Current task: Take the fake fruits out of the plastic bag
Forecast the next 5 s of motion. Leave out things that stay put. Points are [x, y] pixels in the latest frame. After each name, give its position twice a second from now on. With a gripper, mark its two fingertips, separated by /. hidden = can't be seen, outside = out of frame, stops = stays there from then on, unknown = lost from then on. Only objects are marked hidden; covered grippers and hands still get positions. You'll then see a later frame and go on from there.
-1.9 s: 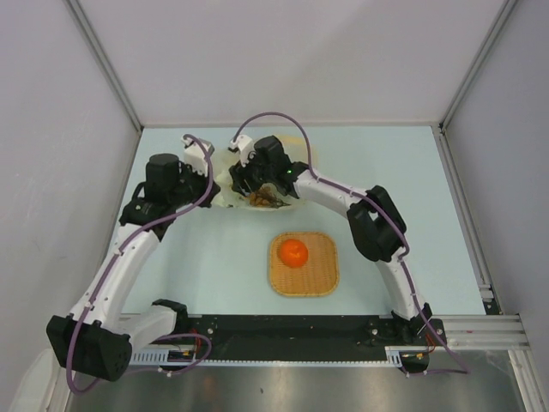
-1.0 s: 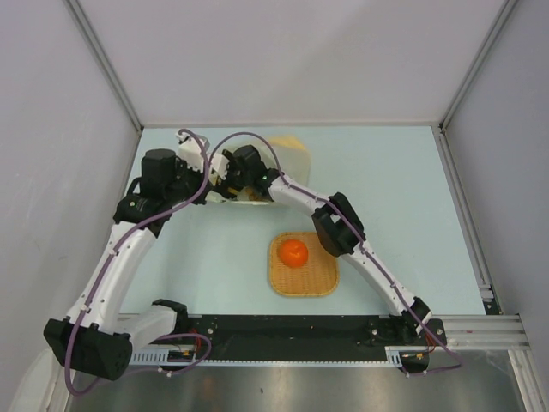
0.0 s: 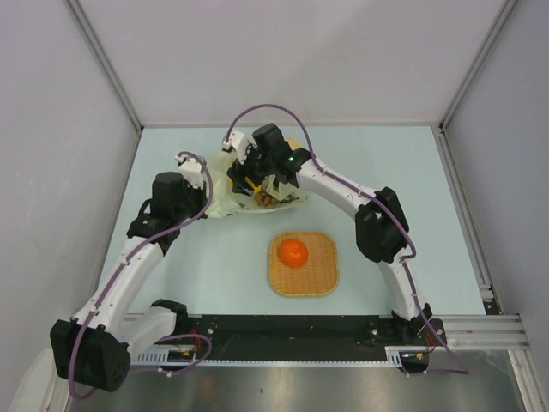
orange fruit: [293, 252] [293, 252] [293, 252] [292, 253] [287, 256] [289, 265] [289, 268] [289, 269] [287, 259] [284, 249] [284, 248]
yellow bell pepper: [245, 181] [300, 195] [317, 219] [317, 232] [309, 240] [308, 245] stops
robot's left gripper: [206, 200]/[206, 200] [213, 199]/[213, 199] stops
robot's right gripper: [235, 189]/[244, 170] [286, 201]/[299, 184] [312, 229]/[329, 221] [297, 235]/[314, 227] [289, 238]/[307, 228] [289, 247]/[308, 235] [292, 245]/[313, 233] [314, 266]/[314, 266] [299, 280]/[299, 280] [290, 261]/[290, 261] [272, 188]/[274, 185]

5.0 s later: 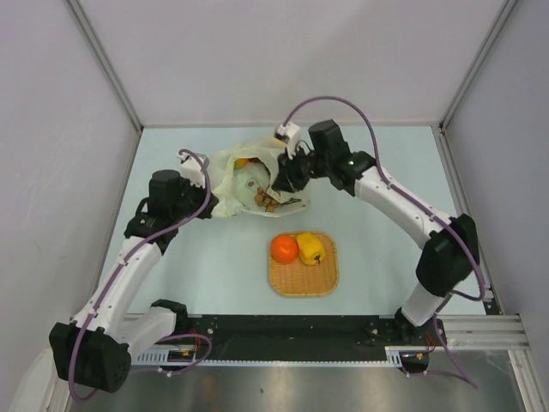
pale green plastic bag: [259, 178] [260, 172] [276, 172] [283, 176] [284, 176] [281, 173] [282, 171] [282, 170] stops
bunch of yellow bananas: hidden hidden [304, 167] [299, 167] [298, 166] [298, 163] [299, 163] [293, 170] [284, 176] [295, 192] [312, 217]
sprig of tan longans: [270, 200] [272, 191] [277, 188] [282, 195] [283, 196] [283, 193] stops
bunch of dark red grapes: [271, 173] [273, 171] [287, 178] [291, 177] [287, 174] [287, 173] [288, 174] [289, 177] [286, 173] stops
robot's left gripper: [217, 200]/[217, 200] [219, 181]/[219, 181] [235, 184]/[235, 184] [246, 187]/[246, 187] [242, 186]/[242, 186] [241, 186]/[241, 186] [239, 183]/[239, 183] [236, 173]/[236, 173] [235, 169]/[235, 169] [236, 166]/[236, 166] [231, 168]/[231, 168]
robot's right gripper: [272, 188]/[274, 185] [264, 177]/[264, 177] [339, 170]/[339, 170] [314, 172]/[317, 171] [303, 162]/[312, 159] [306, 170]/[323, 164] [316, 163]/[318, 162] [308, 166]/[312, 164] [298, 183]/[302, 180] [305, 189]/[309, 184] [323, 241]/[326, 234]

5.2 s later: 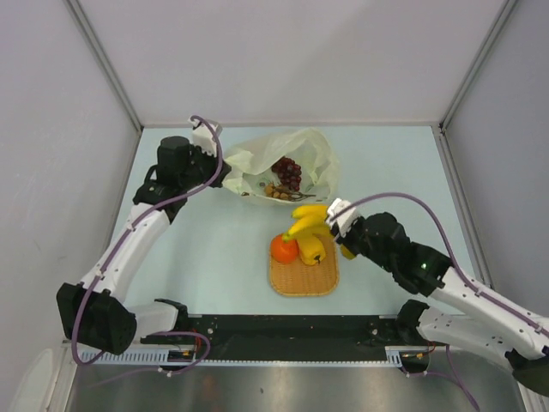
pale green plastic bag: [284, 167] [281, 166] [281, 167] [281, 167] [281, 167] [281, 167] [280, 171] [282, 172] [301, 170] [310, 175] [304, 177]
orange fruit: [284, 248] [284, 248] [284, 248] [283, 251] [283, 255] [282, 259] stops
yellow bell pepper: [311, 248] [311, 248] [310, 249] [310, 253] [309, 257] [308, 262] stops
bunch of yellow bananas: [317, 226] [324, 223] [314, 231] [311, 235] [308, 239] [306, 242] stops
sprig of tan longans: [280, 191] [278, 189] [277, 189] [278, 189] [278, 190] [278, 190] [277, 194] [278, 191] [292, 185] [307, 186] [309, 189]
bunch of dark red grapes: [287, 173] [286, 171] [286, 172] [286, 172] [287, 172] [287, 172] [287, 173] [290, 173] [307, 170] [324, 176] [325, 184]
robot's left gripper: [230, 167]/[230, 167] [228, 169]/[228, 169] [229, 170]/[229, 170] [230, 169]/[230, 169] [232, 170]/[232, 170] [232, 170]/[232, 170] [232, 183]/[232, 183] [228, 187]/[228, 187] [228, 190]/[228, 190] [259, 185]/[259, 185] [229, 182]/[229, 182]
robot's right gripper: [336, 228]/[340, 223] [352, 223]/[358, 220] [332, 234]/[337, 231] [329, 239]/[334, 236] [324, 242]/[330, 237] [317, 247]/[327, 239] [308, 224]/[318, 216] [290, 182]/[292, 181] [331, 171]/[332, 170] [363, 160]/[365, 160] [310, 180]/[316, 177]

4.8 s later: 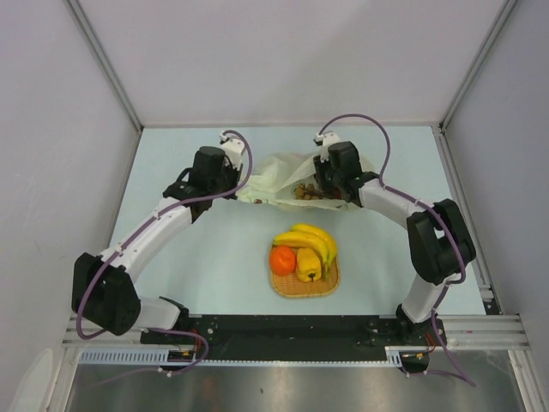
pale green plastic bag: [305, 180] [302, 172] [301, 170] [300, 170] [299, 173] [300, 180] [300, 180] [306, 178] [307, 176] [306, 169] [305, 178]
green and orange mango: hidden [290, 162] [289, 162] [289, 162] [290, 163] [295, 173] [297, 176] [299, 181] [295, 189] [279, 243] [284, 280]
sprig of tan longans: [310, 192] [308, 183] [307, 179] [307, 178] [308, 181] [309, 192] [310, 195] [314, 196] [317, 196] [310, 188] [307, 192]
bunch of dark red grapes: [329, 185] [319, 182] hidden hidden hidden [321, 185] [322, 186] [323, 181] [323, 178] [321, 172] [324, 178]
robot's left gripper: [236, 183]/[236, 183] [240, 173]/[240, 173] [248, 171]/[248, 171] [248, 171]/[248, 171] [243, 169]/[243, 169] [236, 188]/[236, 188] [237, 190]/[237, 190] [239, 180]/[239, 180] [244, 171]/[244, 171] [243, 167]/[243, 167] [242, 177]/[242, 177]
robot's right gripper: [319, 179]/[323, 177] [291, 165]/[305, 159] [283, 165]/[304, 156] [284, 170]/[304, 160] [286, 172]/[303, 159] [295, 182]/[307, 174] [293, 188]/[304, 180] [302, 183]/[313, 174] [313, 194]/[321, 181] [294, 256]/[298, 240] [299, 299]/[307, 285]

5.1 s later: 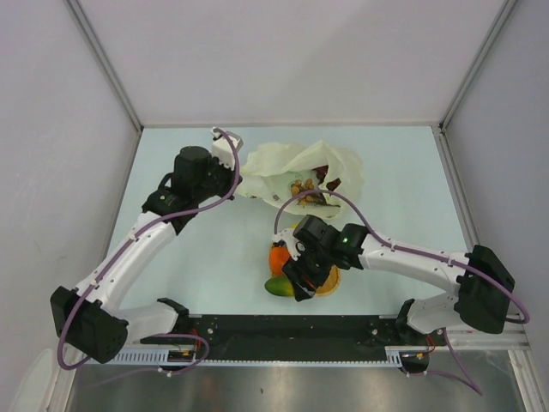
pale green plastic bag: [305, 179] [305, 179] [305, 180] [305, 181] [305, 181] [305, 181] [312, 181] [315, 183] [315, 186] stops
robot's left gripper: [242, 178]/[242, 178] [241, 182]/[241, 182] [243, 184]/[243, 184] [245, 185]/[245, 185] [246, 186]/[246, 186] [247, 192]/[247, 192] [248, 209]/[248, 209] [258, 200]/[258, 200] [265, 190]/[265, 190] stops
robot's right gripper: [298, 298]/[307, 284] [296, 294]/[308, 283] [295, 296]/[309, 284] [297, 298]/[309, 287] [295, 302]/[312, 286] [285, 271]/[301, 250] [316, 208]/[326, 203] [345, 197]/[361, 192] [336, 202]/[348, 198] [330, 214]/[341, 209] [327, 205]/[337, 199]

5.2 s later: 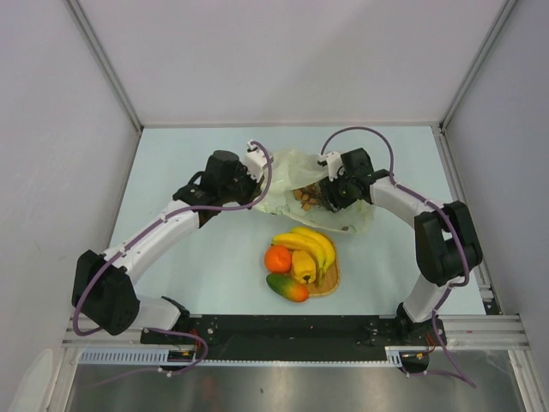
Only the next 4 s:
pale green plastic bag: [315, 191] [316, 190] [317, 188] [317, 186] [317, 182] [316, 181] [314, 180] [311, 178] [311, 178]
sprig of tan longans: [310, 198] [312, 196] [314, 195] [316, 194] [323, 219] [307, 232] [292, 249] [288, 267] [289, 266]
robot's left gripper: [261, 192]/[261, 192] [262, 187]/[262, 187] [260, 187]/[260, 187] [260, 177]/[260, 177] [258, 175]/[258, 175] [251, 176]/[251, 176] [246, 178]/[246, 178] [242, 177]/[242, 177] [241, 176]/[241, 176]
robot's right gripper: [328, 207]/[338, 200] [335, 208]/[337, 207] [338, 201]/[338, 201] [345, 210]/[345, 210] [358, 239]/[358, 239] [341, 251]/[341, 251] [325, 238]/[325, 238] [312, 246]/[312, 246] [314, 243]/[314, 243]

